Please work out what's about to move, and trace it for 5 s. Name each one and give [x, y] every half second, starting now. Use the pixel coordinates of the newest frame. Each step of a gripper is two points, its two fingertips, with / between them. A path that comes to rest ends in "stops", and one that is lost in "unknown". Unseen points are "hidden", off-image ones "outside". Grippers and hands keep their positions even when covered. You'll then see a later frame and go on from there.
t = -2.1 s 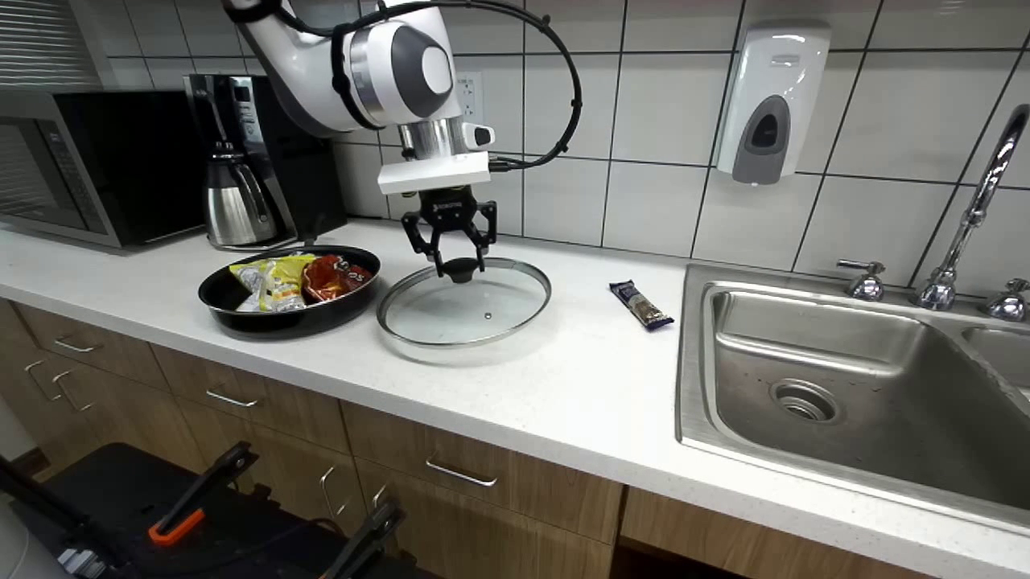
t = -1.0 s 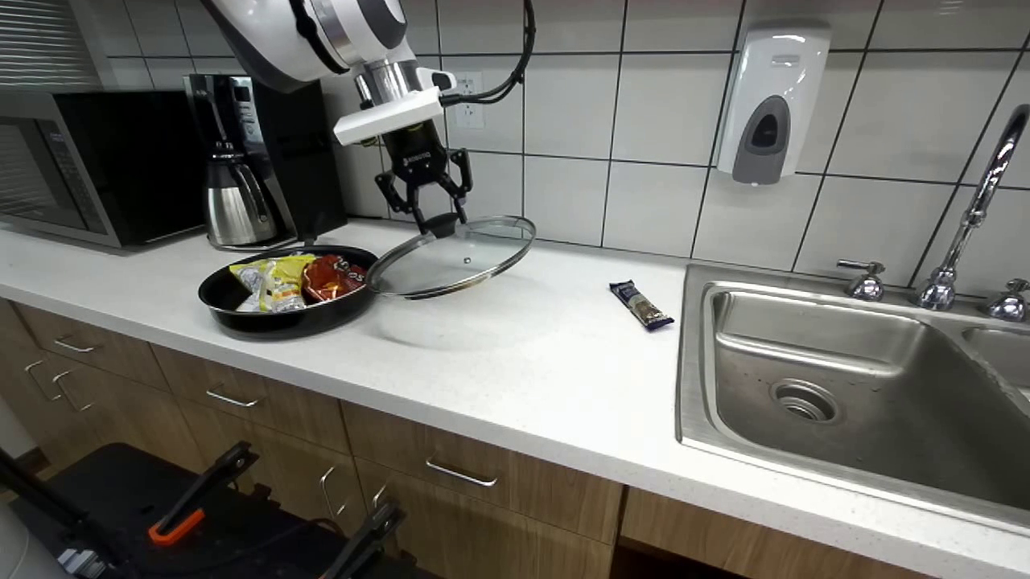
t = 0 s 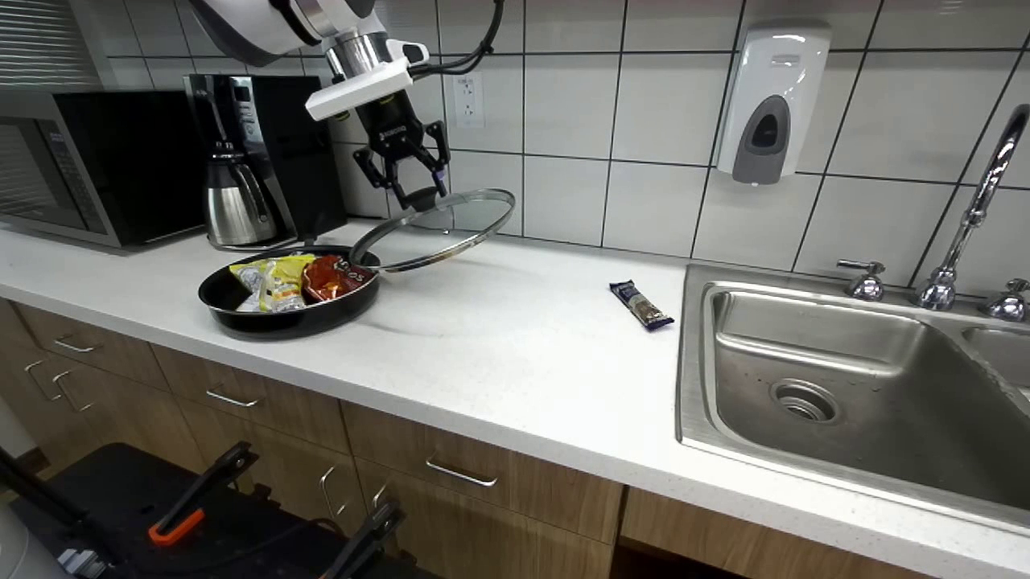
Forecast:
glass lid with black knob: [431, 230] [404, 224] [376, 221] [350, 224] [328, 230] [309, 237] [296, 246] [292, 257] stops
gripper: [442, 196]/[409, 208] [418, 191]/[384, 201] [391, 187]/[356, 196] [367, 191]/[332, 198] [343, 201]/[308, 207] [327, 207]/[292, 212] [317, 216]/[281, 220] [314, 227]/[278, 230] stops

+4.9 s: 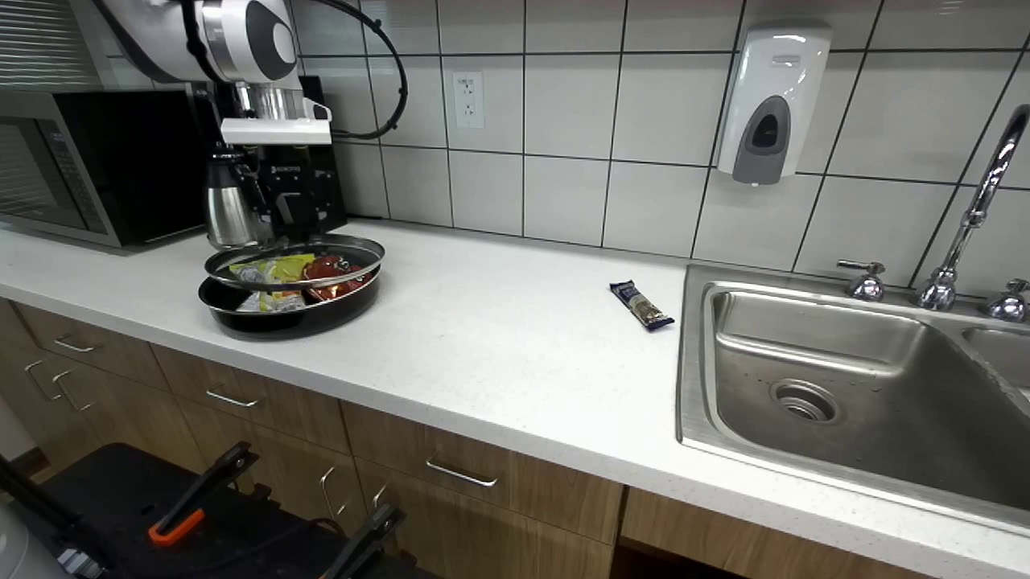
glass lid with black knob: [294, 261] [290, 262] [283, 271] [282, 277] stops
gripper: [317, 232]/[280, 235] [314, 232]/[276, 235] [300, 244]/[261, 247] [306, 247]/[267, 250] [309, 246]/[271, 249] [310, 245]/[272, 249] [311, 245]/[273, 249] [310, 246]/[272, 250] [312, 247]/[274, 252] [325, 239]/[270, 245] [330, 211]/[276, 219]

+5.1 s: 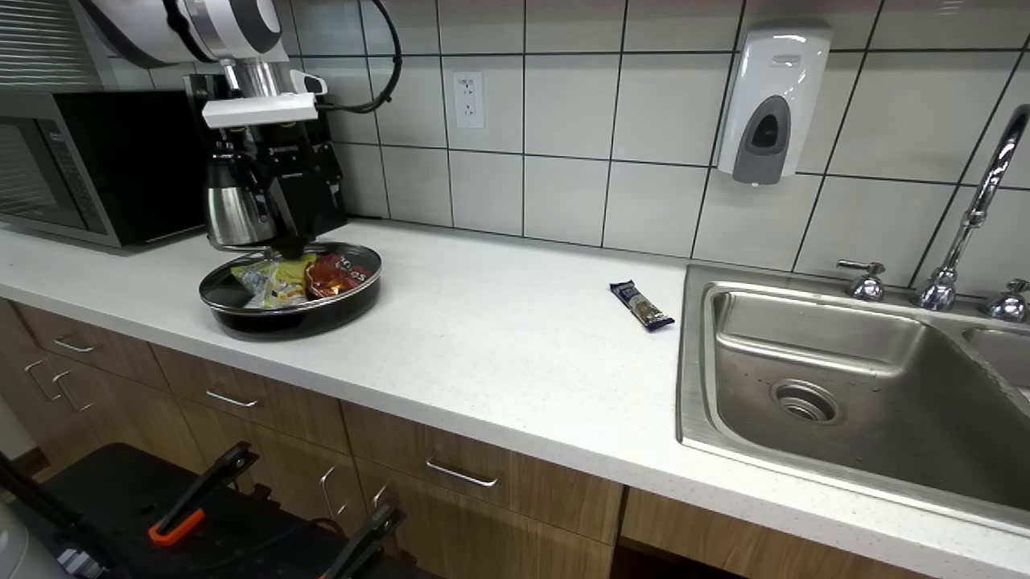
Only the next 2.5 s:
gripper: [332, 206]/[278, 215] [343, 182]/[290, 193] stops

